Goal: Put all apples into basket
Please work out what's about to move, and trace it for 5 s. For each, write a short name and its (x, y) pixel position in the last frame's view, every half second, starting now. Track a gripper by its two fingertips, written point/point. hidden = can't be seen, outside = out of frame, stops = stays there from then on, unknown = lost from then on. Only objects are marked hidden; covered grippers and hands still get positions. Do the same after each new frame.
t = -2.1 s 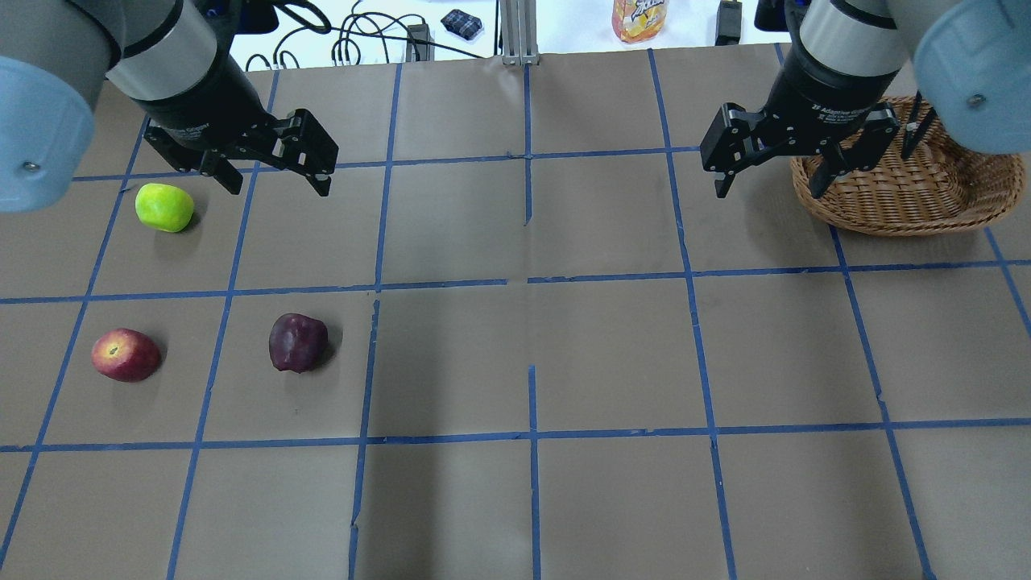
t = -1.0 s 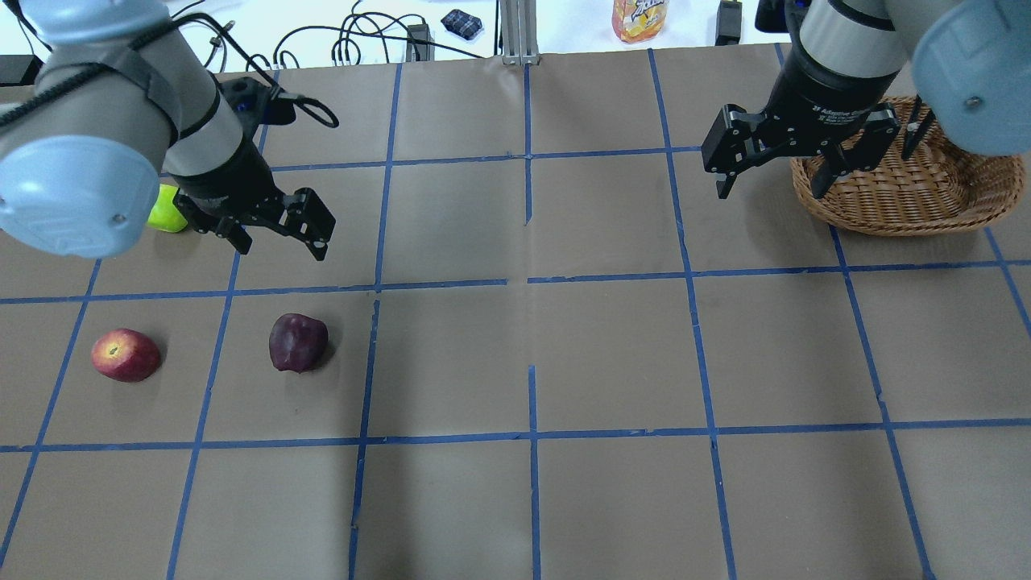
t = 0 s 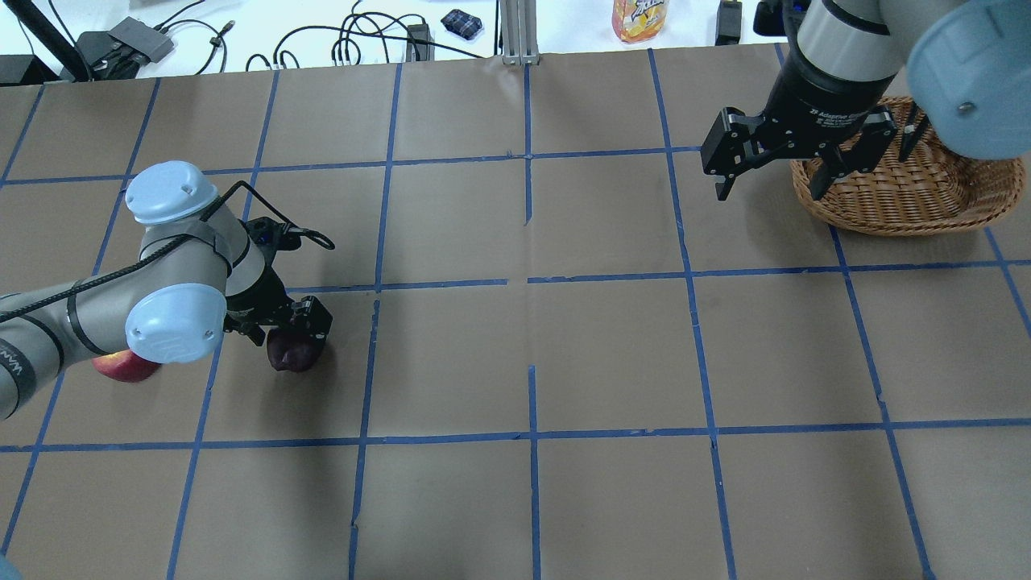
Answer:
dark purple apple: (298, 342) (322, 330) (434, 293) (479, 284) (525, 276) (534, 249) stops
red apple: (126, 354) (126, 354) (126, 354) hidden hidden (126, 354) (126, 354) (126, 354) (126, 354) (126, 354) (164, 336)
robot's left gripper: (265, 340)/(321, 342) (290, 328)/(338, 326) (413, 296)/(464, 283) (496, 297)/(544, 281) (499, 278)/(555, 262) (433, 226)/(496, 213) (252, 216)/(315, 210) (101, 262)/(157, 273) (82, 316)/(134, 331) (107, 346)/(154, 360) (116, 341)/(158, 352)
robot's right gripper: (723, 194)/(809, 194) (723, 195)/(809, 194) (723, 196)/(809, 195) (723, 198)/(809, 197) (723, 199)/(809, 198) (722, 199)/(808, 198) (707, 199)/(788, 202) (628, 191)/(698, 207) (557, 205)/(617, 227) (527, 208)/(580, 235) (513, 208)/(563, 233)

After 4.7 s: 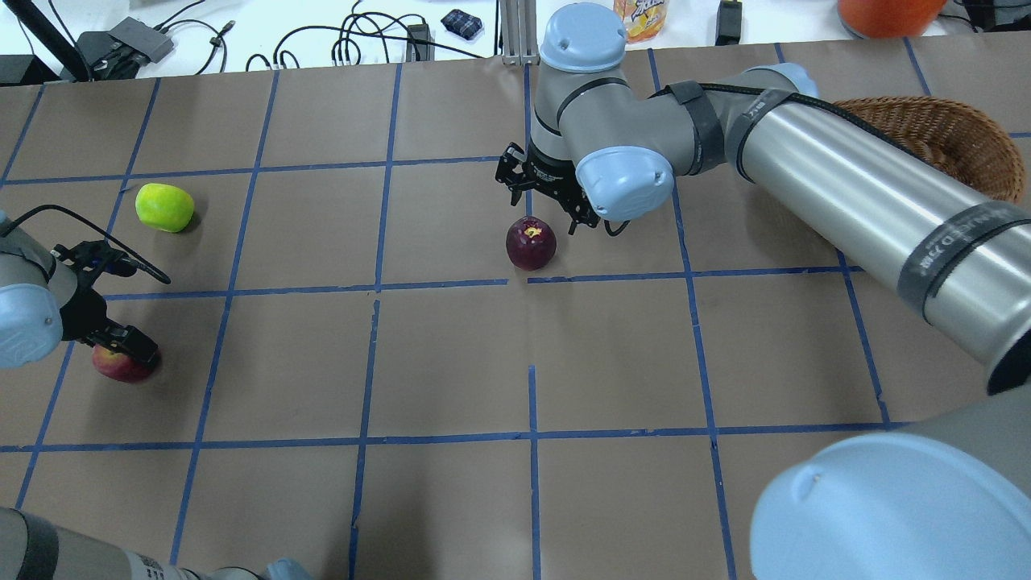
dark purple apple: (532, 243) (533, 245) (534, 246) (567, 226) (626, 188) (706, 159) (824, 150) (942, 140) (959, 149) (947, 162) (941, 166)
red apple: (126, 354) (182, 328) (239, 301) (316, 287) (410, 285) (481, 284) (508, 284) (535, 284) stops
robot's left gripper: (109, 349)/(154, 362) (125, 331)/(169, 342) (197, 295)/(248, 296) (303, 284)/(357, 276) (398, 283)/(449, 271) (472, 287)/(520, 276) (515, 285)/(563, 275) (494, 271)/(551, 264) (411, 230)/(473, 228) (249, 184)/(310, 184) (174, 172)/(229, 175)
robot's right gripper: (520, 203)/(572, 230) (514, 216)/(565, 241) (515, 229)/(565, 251) (513, 239)/(556, 259) (540, 199)/(585, 217) (694, 146)/(750, 157) (848, 134)/(909, 136) (927, 138)/(987, 133) (934, 154)/(990, 148) (928, 160)/(987, 153) (921, 152)/(988, 147)

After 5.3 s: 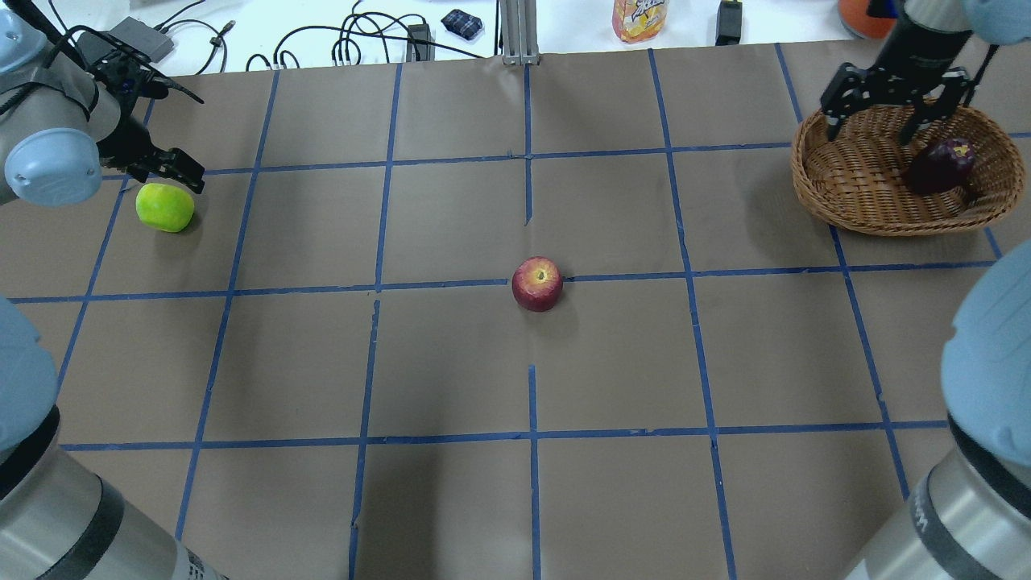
red apple: (538, 284) (538, 284) (538, 284) (538, 284) (538, 284) (546, 270) (570, 231) (679, 184) (809, 159) (876, 158) (905, 167)
green apple: (164, 206) (164, 206) (168, 206) (209, 208) (250, 210) (307, 223) (395, 257) (486, 281) (520, 277) (529, 275) (532, 275)
robot's left gripper: (146, 177)/(198, 187) (131, 193)/(180, 206) (137, 202)/(184, 214) (146, 195)/(190, 207) (197, 196)/(245, 202) (282, 220)/(334, 220) (368, 256)/(421, 256) (459, 281)/(511, 281) (497, 277)/(548, 276) (491, 253)/(549, 249) (418, 214)/(482, 208)
robot's right gripper: (832, 137)/(899, 140) (679, 156)/(744, 169) (570, 202)/(628, 223) (524, 240)/(579, 260) (517, 263)/(570, 283) (514, 269)/(559, 289) (532, 227)/(575, 247) (654, 172)/(702, 190) (789, 149)/(842, 156) (867, 149)/(919, 149) (884, 162)/(934, 160)

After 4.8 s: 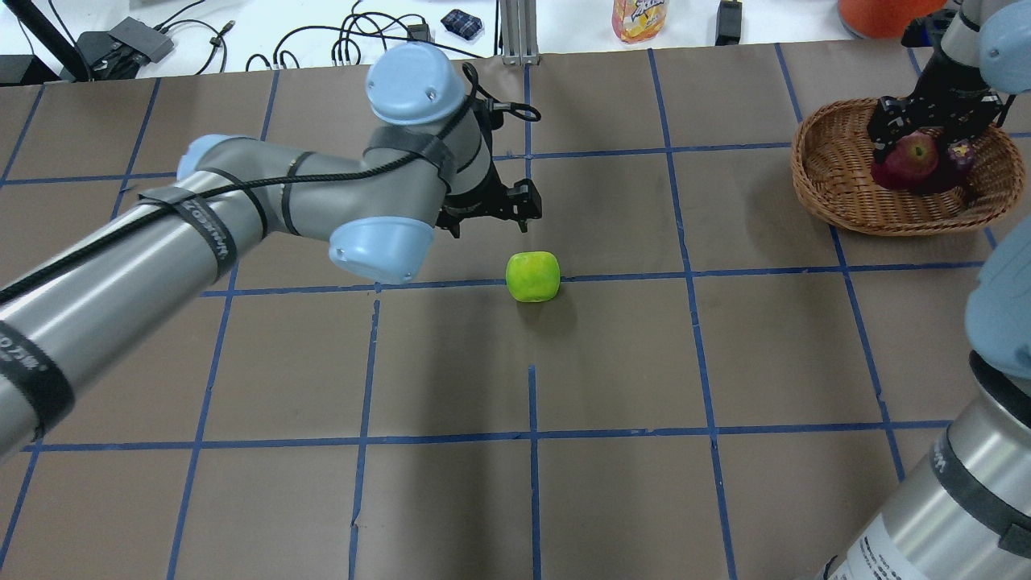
red apple: (905, 161) (902, 174) (896, 184) (897, 185) (897, 185) hidden hidden (897, 185) stops
robot's left gripper: (460, 231)/(521, 225) (337, 196)/(405, 186) (229, 215)/(308, 208) (240, 207)/(323, 203) (256, 196)/(339, 194) stops
robot's right gripper: (880, 157)/(931, 156) (879, 171)/(927, 169) (876, 173)/(931, 171) (879, 168)/(941, 166) (784, 149)/(847, 151) (651, 174)/(714, 169) (552, 217)/(612, 213) (512, 252)/(570, 248) (509, 263)/(566, 258) (504, 268)/(559, 263) (510, 258)/(558, 254)

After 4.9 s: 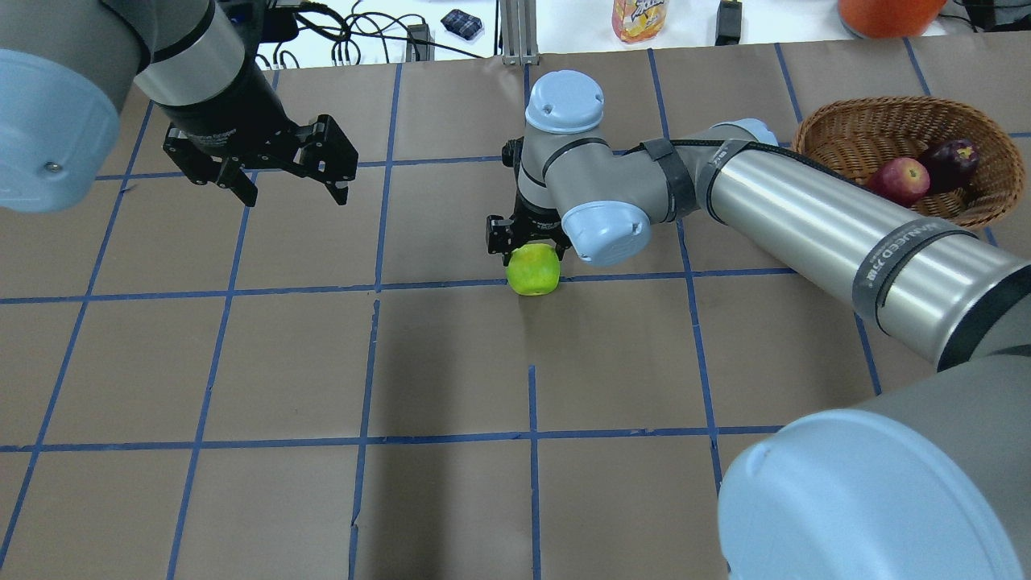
green apple: (533, 269) (610, 201) (747, 152) (847, 154) (864, 165) (857, 176) (851, 188) stops
robot's right gripper: (509, 262)/(557, 257) (561, 196)/(611, 197) (722, 135)/(777, 138) (835, 144)/(889, 139) (837, 157)/(889, 152) (828, 161)/(886, 156) (835, 155)/(896, 150) (812, 123)/(883, 124) (719, 140)/(801, 149) (713, 175)/(797, 180) (722, 179)/(807, 182)

